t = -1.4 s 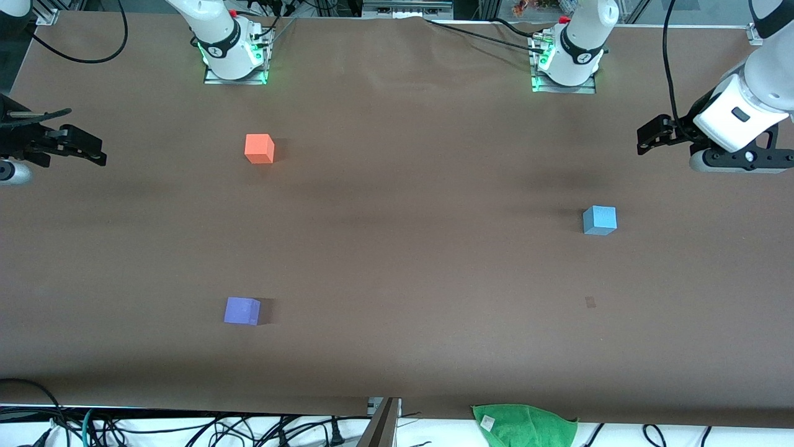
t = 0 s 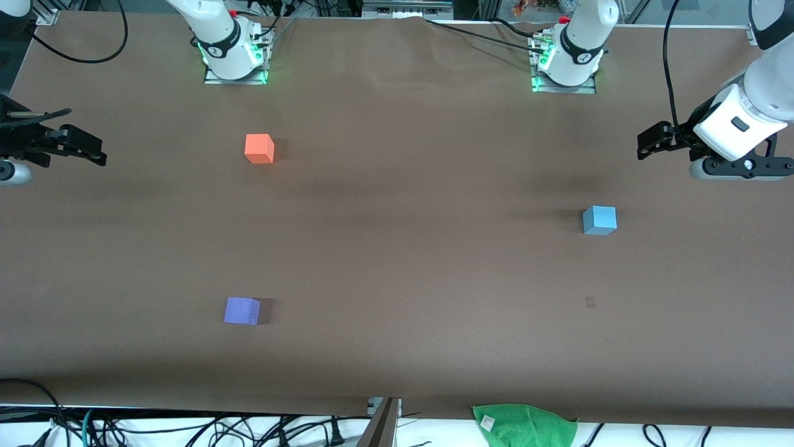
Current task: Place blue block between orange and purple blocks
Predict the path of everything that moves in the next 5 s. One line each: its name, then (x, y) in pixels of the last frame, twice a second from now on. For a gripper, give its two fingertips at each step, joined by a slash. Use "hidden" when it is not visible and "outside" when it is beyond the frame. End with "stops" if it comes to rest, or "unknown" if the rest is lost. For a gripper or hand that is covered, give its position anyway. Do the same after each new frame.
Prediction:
robot's left gripper: (640, 154)/(688, 155) (641, 150)/(688, 151) (640, 152)/(687, 153) (628, 157)/(673, 158) (613, 212)/(652, 215) (592, 218)/(626, 222) (579, 214)/(611, 219) (581, 214)/(604, 218) (578, 213)/(599, 217) (474, 193)/(495, 196) (394, 190)/(413, 191)

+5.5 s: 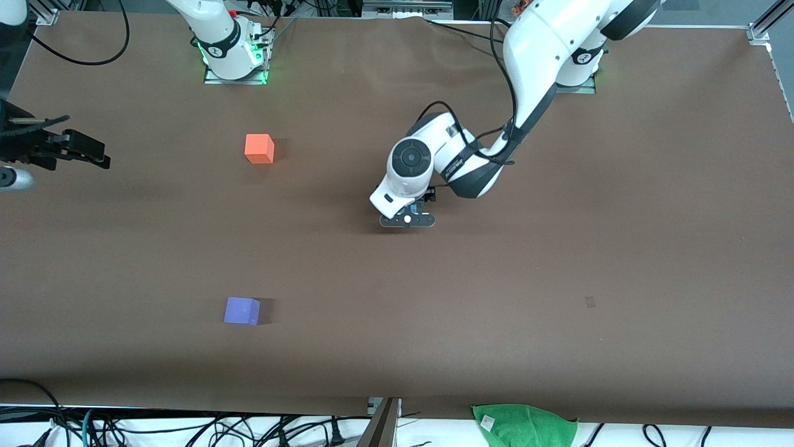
robot's left gripper: (388, 198)/(420, 198) (433, 182)/(473, 180) (552, 175)/(600, 169) (653, 157)/(704, 155) (652, 153)/(699, 155) (646, 153)/(694, 155) (648, 160)/(696, 163) stops
robot's right gripper: (57, 165)/(106, 164) (79, 174)/(126, 172) (134, 179)/(179, 175) (228, 182)/(272, 182) (314, 179)/(354, 184) (357, 182)/(394, 185) (382, 195)/(417, 195) (386, 201)/(419, 200) stops

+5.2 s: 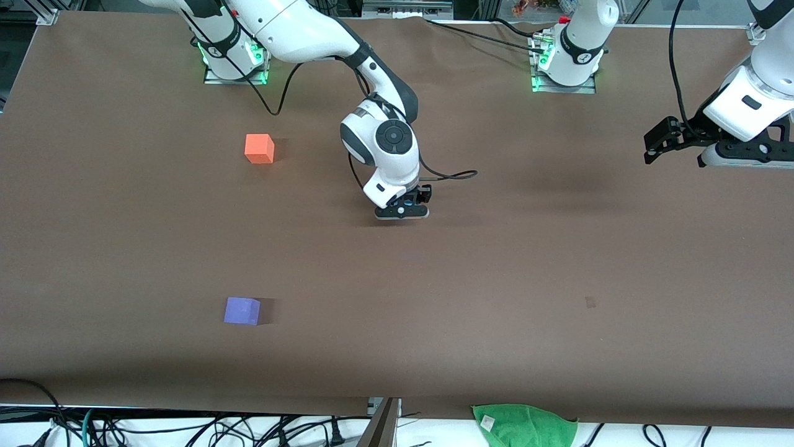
light blue block: hidden hidden (347, 215) (272, 223) (238, 228) (238, 223) (243, 218) (248, 216) stops
robot's right gripper: (393, 206)/(416, 205) (391, 212)/(411, 212) (334, 218)/(356, 219) (254, 227)/(277, 227) (219, 234)/(242, 235) (228, 225)/(248, 226) (233, 219)/(253, 220) (237, 219)/(256, 220) (239, 218)/(258, 219) stops

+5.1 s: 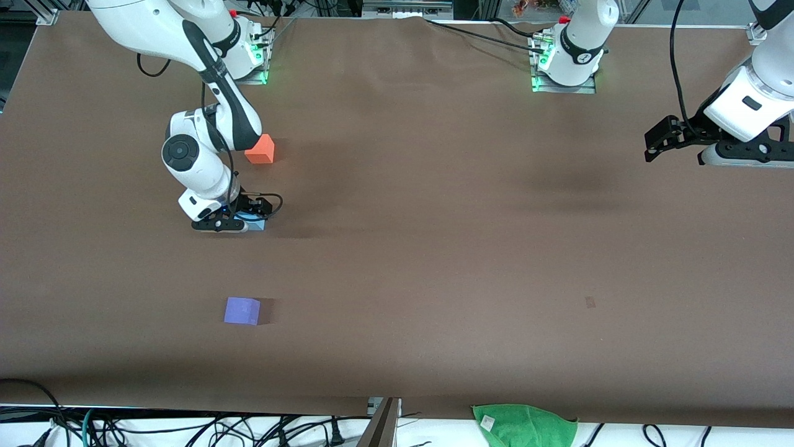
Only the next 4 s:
robot's right gripper: (233, 217)/(264, 217) (233, 219)/(265, 219) (224, 220)/(258, 217) (173, 207)/(213, 202) (141, 179)/(185, 174) (101, 163)/(149, 160) (44, 137)/(98, 137) (55, 136)/(111, 135) (58, 139)/(113, 137)

